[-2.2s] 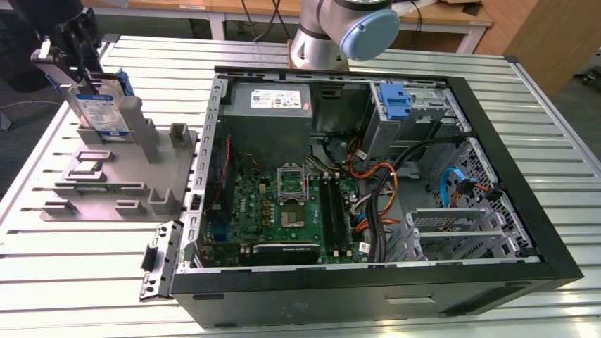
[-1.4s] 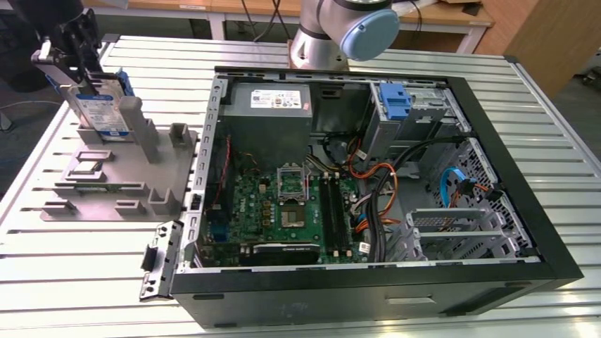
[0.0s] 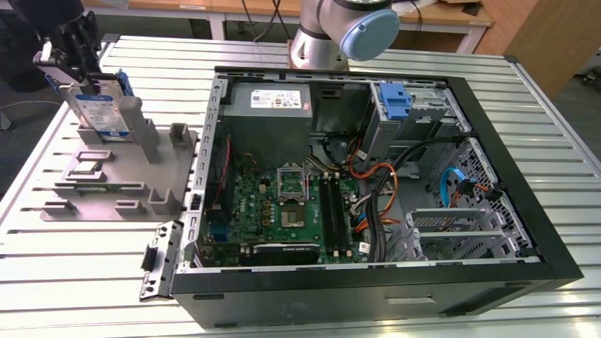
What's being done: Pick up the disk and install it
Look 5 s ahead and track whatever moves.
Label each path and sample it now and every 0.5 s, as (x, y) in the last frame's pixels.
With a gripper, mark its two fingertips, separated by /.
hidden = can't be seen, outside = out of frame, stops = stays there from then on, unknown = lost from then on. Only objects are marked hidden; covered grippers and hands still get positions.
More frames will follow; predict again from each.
black robot gripper: (91, 94)/(95, 83) (91, 94)/(95, 83) (91, 94)/(95, 83) (91, 94)/(95, 83) (91, 94)/(95, 83) (91, 93)/(94, 82) (89, 90)/(93, 79) (88, 88)/(91, 76) (85, 84)/(89, 73) stops

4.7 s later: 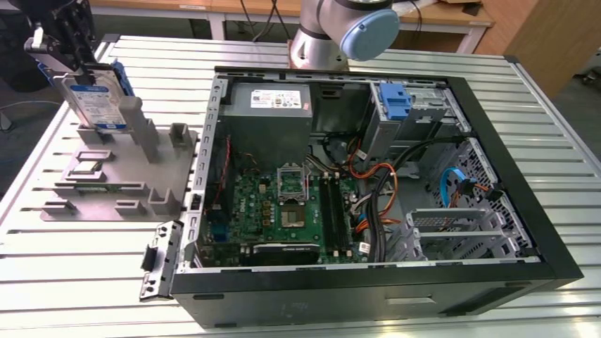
hard disk in blue caddy: (95, 100) (94, 98) (92, 95) (91, 94) (90, 93) (90, 93) (88, 90) (86, 87) (84, 83) (81, 80) (80, 76)
black robot gripper: (85, 84)/(89, 73) (84, 83)/(88, 71) (82, 80)/(86, 69) (81, 78)/(85, 67) (81, 77)/(85, 66) (81, 77)/(85, 66) (79, 73)/(82, 62) (76, 69)/(79, 58) (73, 64)/(77, 53) (70, 59)/(74, 49) (68, 55)/(72, 45)

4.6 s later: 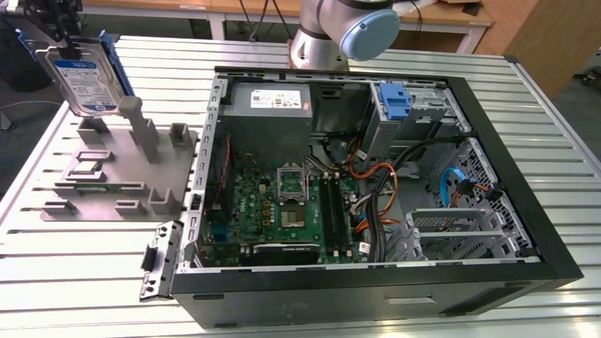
hard disk in blue caddy: (81, 79) (79, 75) (78, 71) (76, 67) (75, 64) (74, 62) (72, 59) (72, 58) (70, 56) (69, 53) (68, 51)
black robot gripper: (69, 58)/(73, 48) (67, 54)/(71, 44) (65, 50)/(69, 40) (63, 46)/(67, 36) (61, 43)/(65, 33) (60, 41)/(64, 30) (58, 38)/(62, 27) (58, 37)/(61, 27) (56, 34)/(60, 23) (54, 29)/(57, 19) (52, 27)/(55, 17)

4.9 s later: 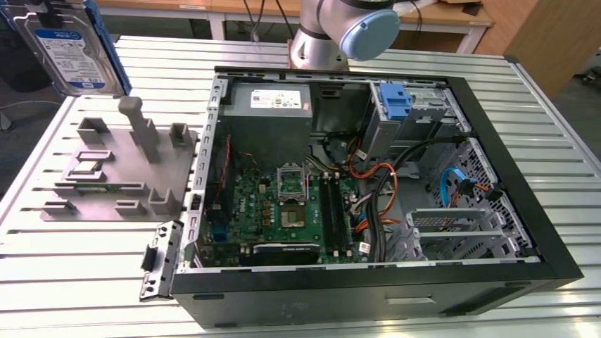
hard disk in blue caddy: (68, 51) (68, 51) (66, 48) (63, 42) (60, 36) (57, 30) (54, 23) (52, 19) (51, 16) stops

